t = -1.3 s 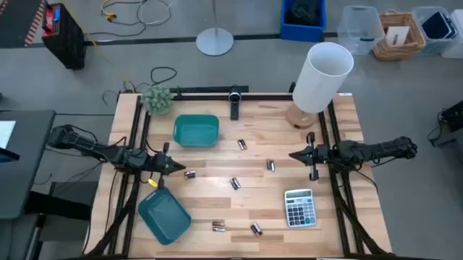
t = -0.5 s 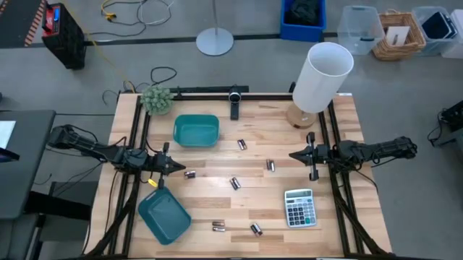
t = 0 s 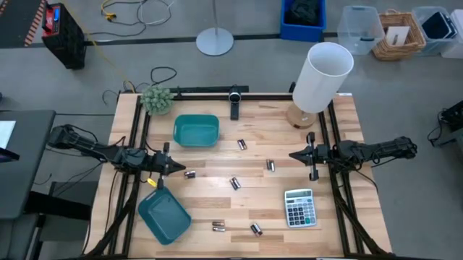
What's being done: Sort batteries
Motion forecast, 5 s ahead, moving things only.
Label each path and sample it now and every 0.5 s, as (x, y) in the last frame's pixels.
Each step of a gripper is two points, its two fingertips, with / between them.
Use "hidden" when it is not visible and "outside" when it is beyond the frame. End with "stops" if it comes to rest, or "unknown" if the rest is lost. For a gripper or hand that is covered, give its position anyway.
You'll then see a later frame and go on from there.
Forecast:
robot's left gripper: (186, 167)/(186, 167) (177, 150)/(177, 150) (194, 161)/(194, 163) (196, 171)/(197, 177) (192, 178)/(193, 183) (191, 177)/(192, 182) (190, 176)/(191, 181) (188, 175)/(189, 180) (187, 178)/(188, 183) (189, 179)/(191, 183) (190, 179)/(192, 184)
robot's right gripper: (289, 156)/(289, 155) (291, 153)/(291, 152) (302, 137)/(302, 136) (302, 130)/(302, 129) (300, 127)/(300, 126) stops

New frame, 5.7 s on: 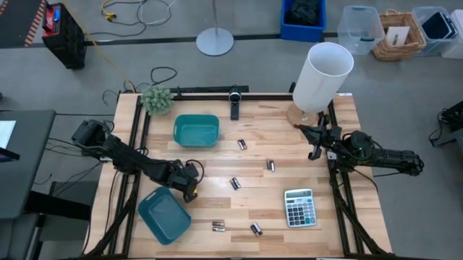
black and copper battery: hidden hidden hidden (201, 190) (188, 209) hidden (169, 223) (169, 226) (169, 228) (166, 231) (166, 231)
robot's left gripper: (191, 180)/(194, 186) (192, 183)/(193, 185) (197, 185)/(197, 187) (200, 191)/(200, 193) (169, 210)/(169, 212) (167, 201)/(169, 210) (183, 179)/(185, 186) (185, 156)/(190, 163) (183, 156)/(187, 164) stops
robot's right gripper: (299, 126)/(299, 126) (299, 126)/(299, 126) (299, 126)/(299, 126) (299, 126)/(299, 126) (300, 126)/(300, 125) (299, 130)/(299, 128) (284, 140)/(285, 134) (249, 154)/(249, 148) (216, 164)/(216, 158) (233, 148)/(235, 143) (261, 157)/(263, 153)

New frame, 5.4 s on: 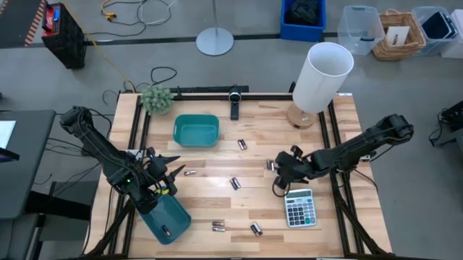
robot's left gripper: (181, 157)/(186, 165) (181, 158)/(186, 166) (180, 150)/(185, 158) (170, 129)/(175, 136) (172, 125)/(177, 133) stops
robot's right gripper: (273, 169)/(277, 163) (273, 173)/(278, 165) (278, 167)/(283, 159) (276, 161)/(282, 153) (273, 173)/(278, 165) (270, 174)/(276, 166) (270, 170)/(276, 164) (272, 168)/(279, 161) (273, 163)/(279, 157) (274, 160)/(278, 157) (274, 159)/(276, 158)

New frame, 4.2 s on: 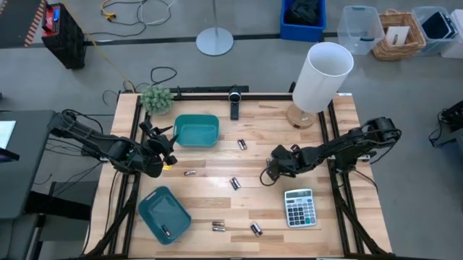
silver battery: hidden hidden hidden (258, 149) (241, 146) (213, 134) (203, 134) (204, 141) (204, 142) hidden hidden
robot's left gripper: (174, 126)/(178, 134) (174, 126)/(178, 134) (174, 126)/(178, 134) (174, 126)/(179, 134) (174, 127)/(179, 135) (175, 127)/(179, 135) (175, 128)/(180, 136) (176, 130)/(181, 138) (181, 134)/(185, 142) (213, 143)/(214, 151) (238, 152)/(238, 160)
robot's right gripper: (273, 162)/(278, 157) (275, 159)/(277, 157) (273, 159)/(275, 157) (268, 155)/(270, 153) (242, 149)/(243, 146) (210, 138)/(211, 135) (201, 131)/(203, 126) (206, 126)/(209, 117) (238, 137)/(241, 129) (253, 158)/(254, 150) (261, 147)/(264, 139)

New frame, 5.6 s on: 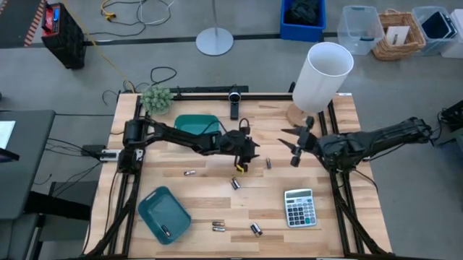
black and copper battery: (268, 164) (268, 164) (268, 164) (268, 164) (268, 164) (268, 164) (268, 164) (270, 163) (271, 162) (273, 160) (258, 159)
robot's left gripper: (260, 147)/(260, 155) (262, 148)/(260, 155) (270, 156)/(267, 163) (273, 163)/(267, 171) (273, 161)/(267, 169) (274, 160)/(268, 168) (273, 161)/(267, 169) (266, 165)/(264, 168) (266, 165)/(265, 167) (272, 161)/(272, 163) (261, 151)/(261, 153)
robot's right gripper: (279, 138)/(282, 129) (280, 139)/(284, 131) (280, 147)/(283, 138) (280, 147)/(283, 138) (280, 148)/(283, 139) (279, 147)/(282, 138) (279, 147)/(282, 138) stops

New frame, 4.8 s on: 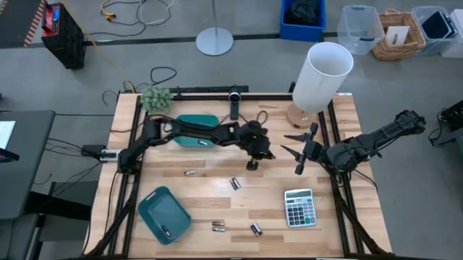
black and copper battery: (273, 157) (236, 161) (195, 194) hidden hidden hidden hidden hidden hidden hidden hidden
robot's left gripper: (272, 156)/(271, 158) (234, 160)/(233, 163) (194, 193)/(193, 195) (172, 214)/(171, 216) (161, 213)/(162, 219) (167, 206)/(168, 214) (174, 208)/(173, 217) (175, 207)/(175, 216) (176, 207)/(175, 216) stops
robot's right gripper: (281, 145)/(285, 136) (281, 143)/(284, 134) (267, 150)/(270, 140) (243, 164)/(244, 154) (211, 185)/(210, 175) (196, 185)/(194, 176) (190, 182)/(189, 173) (190, 177)/(189, 169) (192, 176)/(192, 170) stops

